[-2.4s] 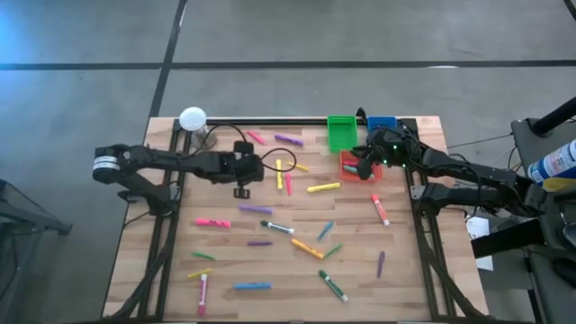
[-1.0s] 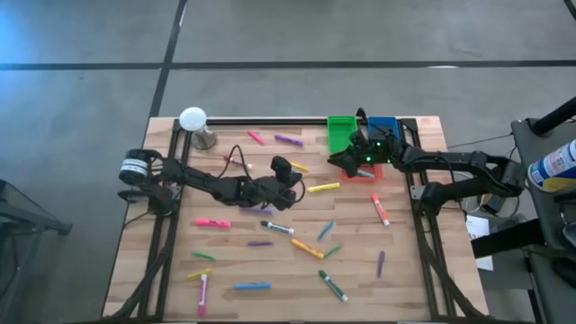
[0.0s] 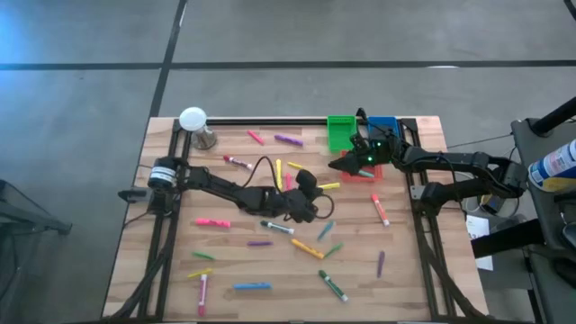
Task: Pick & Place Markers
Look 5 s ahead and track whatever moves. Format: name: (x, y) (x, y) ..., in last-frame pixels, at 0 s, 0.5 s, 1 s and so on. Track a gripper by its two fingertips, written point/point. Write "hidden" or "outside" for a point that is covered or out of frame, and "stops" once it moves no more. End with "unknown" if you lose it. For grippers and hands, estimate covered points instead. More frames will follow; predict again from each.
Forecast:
teal crayon: hidden hidden hidden hidden (310, 163) (308, 164) (305, 165) (304, 165) (318, 158) (328, 146) hidden
robot's left gripper: (321, 189)/(321, 190) (328, 203)/(327, 205) (321, 184)/(321, 185) (307, 153)/(308, 154) (308, 148)/(308, 148) (310, 150)/(310, 150) (310, 152)/(310, 152) (309, 151)/(309, 151) (300, 147)/(300, 148) (276, 139)/(276, 139) (266, 141)/(266, 141)
robot's right gripper: (328, 165)/(330, 164) (328, 165)/(329, 163) (329, 170)/(329, 164) (322, 174)/(322, 165) (318, 168)/(318, 161) (305, 168)/(304, 163) (302, 167)/(302, 164) (302, 166)/(302, 163) (314, 158)/(314, 155) (325, 146)/(326, 144) (334, 139)/(336, 137)

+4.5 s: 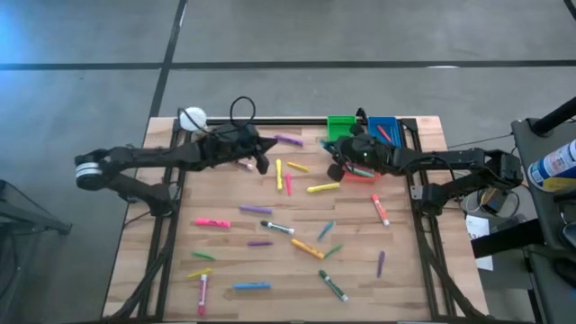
robot's left gripper: (276, 139)/(276, 139) (266, 141)/(266, 141) (258, 147)/(258, 147) (253, 147)/(253, 147) (253, 151)/(253, 151) (252, 152)/(252, 152) (253, 159)/(253, 160) (251, 173)/(251, 173) (244, 199)/(247, 205) (244, 203)/(246, 209) (245, 204)/(246, 210)
robot's right gripper: (325, 146)/(326, 144) (334, 139)/(336, 137) (355, 130)/(357, 128) (378, 123)/(380, 123) (379, 126)/(382, 126) (377, 132)/(383, 131) (365, 134)/(368, 132) (357, 142)/(358, 141) stops

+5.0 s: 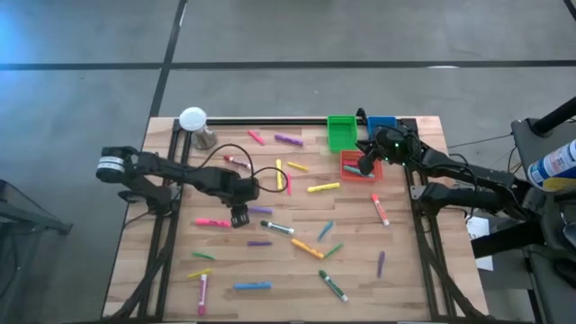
purple highlighter: (256, 209) (255, 207) (262, 201) (278, 191) (281, 188) (285, 185) (289, 184) (317, 175) (347, 165) (356, 165) (358, 167)
robot's left gripper: (245, 204)/(246, 210) (243, 206)/(244, 212) (243, 205)/(243, 208) (271, 196)/(272, 197) (277, 192)/(278, 192) (277, 192)/(278, 193) (277, 189)/(278, 191) (280, 172)/(281, 176) (283, 160)/(283, 163) (279, 154)/(280, 156) (269, 154)/(270, 155)
robot's right gripper: (356, 144)/(357, 143) (355, 144)/(357, 143) (353, 142)/(354, 140) (330, 177)/(332, 167) (301, 183)/(301, 172) (292, 182)/(290, 174) (293, 179)/(293, 176) (343, 162)/(344, 159) (360, 163)/(360, 160) (361, 169)/(362, 164) (362, 171)/(365, 167)

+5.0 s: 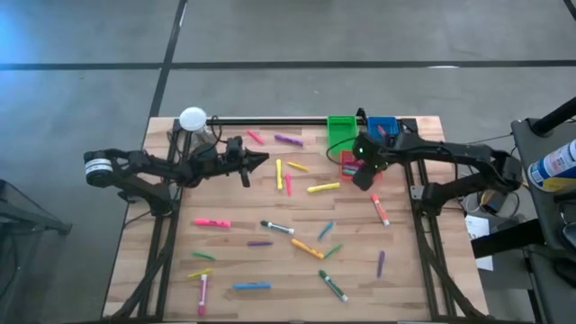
purple crayon: (381, 264) (381, 264) hidden hidden hidden hidden hidden (382, 136) hidden hidden hidden
robot's left gripper: (269, 154)/(269, 155) (267, 155)/(267, 155) (266, 156)/(266, 156) (266, 157)/(266, 157) (266, 157)/(266, 157) (266, 157)/(266, 157) (266, 158)/(266, 158) (266, 156)/(266, 156) (265, 156)/(266, 157) (267, 158)/(267, 158) (255, 152)/(257, 153)
robot's right gripper: (362, 172)/(364, 169) (369, 212)/(369, 212) (386, 252)/(392, 252) (380, 260)/(388, 260) (376, 261)/(382, 261) (363, 249)/(366, 249) (358, 165)/(361, 164) (377, 131)/(379, 130) (375, 133)/(380, 131) (362, 140)/(363, 139) (355, 140)/(355, 140)

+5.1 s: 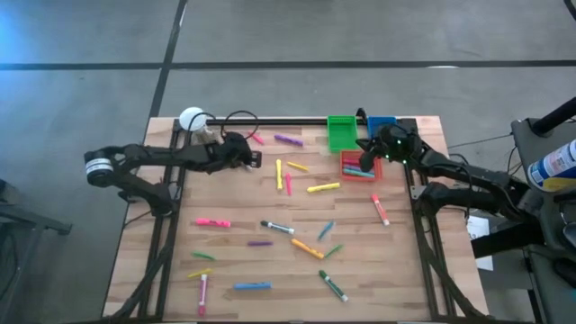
white marker with red cap: (238, 162) (238, 162) (238, 162) hidden (238, 162) (236, 163) (230, 167) hidden (267, 163) (273, 170) (278, 176)
robot's left gripper: (249, 152)/(253, 152) (239, 155)/(246, 152) (237, 162)/(245, 159) (233, 163)/(241, 163) (241, 164)/(244, 171) (247, 167)/(247, 175) (241, 171)/(241, 174) (246, 166)/(245, 169) (271, 170)/(270, 172) (289, 187)/(288, 189) (290, 194)/(288, 196)
robot's right gripper: (355, 142)/(356, 141) (354, 145)/(354, 145) (351, 146)/(351, 146) (351, 147)/(351, 146) (351, 147)/(351, 146) (351, 146)/(351, 146) (351, 146)/(351, 146) (351, 145)/(351, 145) (350, 145)/(350, 145) (336, 148)/(336, 148) (315, 158)/(315, 156)

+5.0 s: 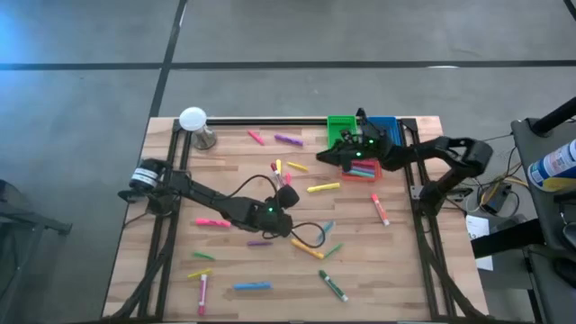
white marker with red cap: (278, 176) (278, 177) (277, 178) (277, 179) (284, 168) (313, 134) (343, 124) (345, 131) (342, 136) stops
robot's left gripper: (290, 194)/(288, 196) (290, 196)/(288, 198) (290, 197)/(288, 199) (290, 198)/(287, 200) (291, 198)/(288, 203) (290, 184)/(290, 187) (274, 155)/(274, 155) (272, 155)/(272, 155) (271, 157)/(271, 157) (267, 155)/(267, 155) (267, 154)/(267, 154)
robot's right gripper: (315, 158)/(315, 156) (290, 169)/(289, 167) (277, 177)/(276, 175) (274, 179)/(274, 178) (279, 166)/(279, 165) (314, 124)/(315, 122) (340, 120)/(343, 119) (340, 125)/(344, 124) (345, 127)/(350, 125) (343, 147)/(343, 147) (331, 166)/(333, 164)

